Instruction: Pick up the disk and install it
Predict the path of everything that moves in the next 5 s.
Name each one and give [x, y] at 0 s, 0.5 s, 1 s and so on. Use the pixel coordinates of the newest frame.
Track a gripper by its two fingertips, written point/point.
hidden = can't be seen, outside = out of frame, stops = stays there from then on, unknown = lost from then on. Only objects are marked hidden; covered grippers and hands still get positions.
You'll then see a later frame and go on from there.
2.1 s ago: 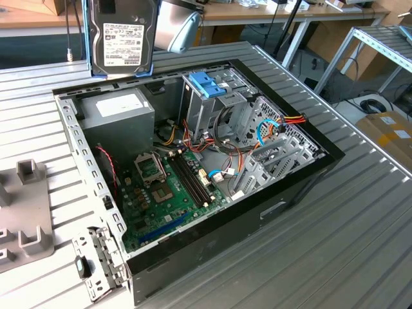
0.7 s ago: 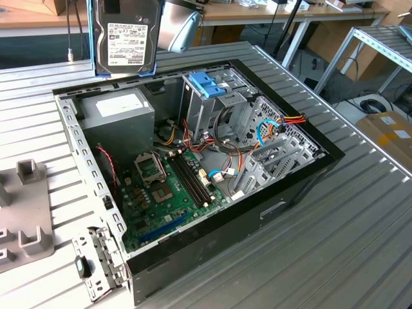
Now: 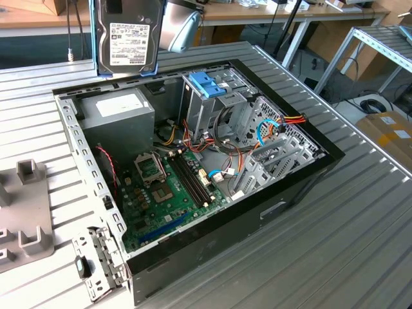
hard disk in blue caddy: [128, 29] [130, 29] [132, 28] [135, 28] [137, 28] [139, 28] [141, 28] [142, 28] [144, 27] [146, 27] [148, 27]
gripper: [111, 3]/[115, 13] [112, 3]/[116, 13] [115, 3]/[119, 13] [117, 3]/[122, 13] [120, 3]/[124, 12] [122, 3]/[126, 12] [124, 3]/[128, 12] [126, 3]/[130, 12] [128, 3]/[132, 12] [130, 3]/[134, 12] [132, 3]/[136, 12]

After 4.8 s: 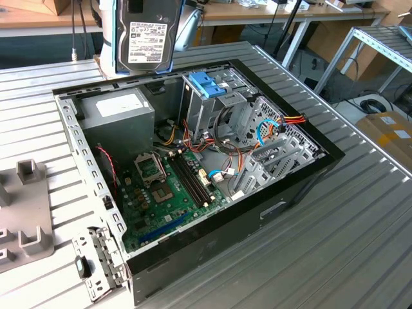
hard disk in blue caddy: [147, 27] [149, 27] [150, 27] [152, 26] [153, 26] [155, 26] [157, 26] [158, 26] [160, 26] stops
gripper: [131, 3]/[136, 12] [133, 3]/[138, 12] [134, 3]/[139, 12] [136, 3]/[141, 12] [138, 3]/[142, 12] [140, 2]/[144, 12] [141, 2]/[146, 12] [143, 2]/[148, 11] [145, 2]/[150, 11] [147, 2]/[152, 11] [149, 2]/[154, 11]

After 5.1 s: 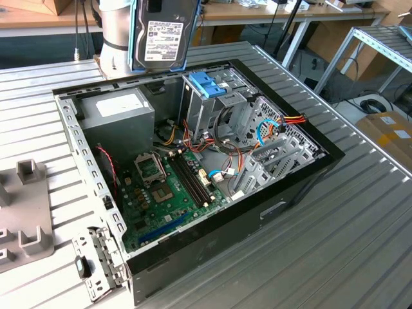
hard disk in blue caddy: [164, 26] [165, 26] [166, 26] [168, 26] [168, 26] [169, 26] [169, 27] stops
gripper: [149, 2]/[154, 11] [151, 2]/[156, 11] [152, 2]/[157, 11] [154, 2]/[159, 11] [154, 2]/[160, 11] [155, 3]/[160, 12] [156, 4]/[161, 13] [156, 4]/[162, 13] stops

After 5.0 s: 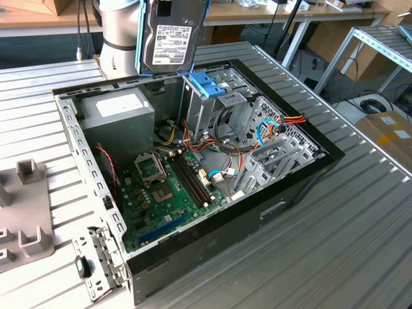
hard disk in blue caddy: [171, 30] [172, 30] [172, 31] [173, 31] [174, 32] [174, 32] [175, 33] [175, 34] [176, 35] [177, 36] [178, 38]
gripper: [158, 6]/[163, 15] [158, 7]/[164, 16] [159, 7]/[164, 16] [159, 7]/[165, 17] [160, 8]/[165, 17] [161, 9]/[166, 18] [161, 9]/[167, 19] [162, 10]/[167, 19] [162, 11]/[168, 20] [163, 11]/[169, 21] [165, 14]/[171, 23]

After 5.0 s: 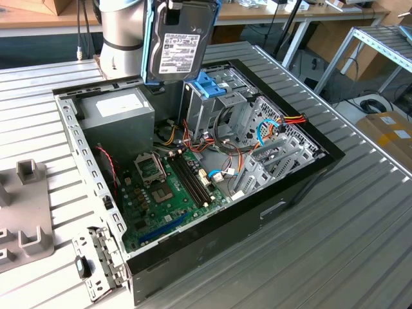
hard disk in blue caddy: [178, 38] [179, 38] [179, 39] [180, 39] [181, 40] [181, 41] [182, 41] [182, 42] stops
gripper: [165, 14]/[171, 23] [166, 15]/[172, 24] [167, 15]/[173, 25] [167, 16]/[173, 25] [168, 16]/[174, 26] [168, 17]/[174, 27] [169, 17]/[175, 27] [169, 18]/[175, 28] [170, 19]/[176, 29] stops

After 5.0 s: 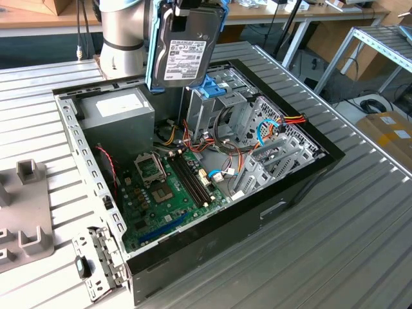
hard disk in blue caddy: [184, 44] [185, 45] [186, 47] [187, 47] [188, 48] [188, 48] [189, 49] [190, 50] stops
gripper: [172, 20]/[178, 30] [172, 21]/[179, 31] [173, 22]/[179, 32] [174, 23]/[180, 33] [175, 23]/[181, 34] [175, 24]/[182, 34] [176, 25]/[182, 35] [177, 25]/[183, 36] stops

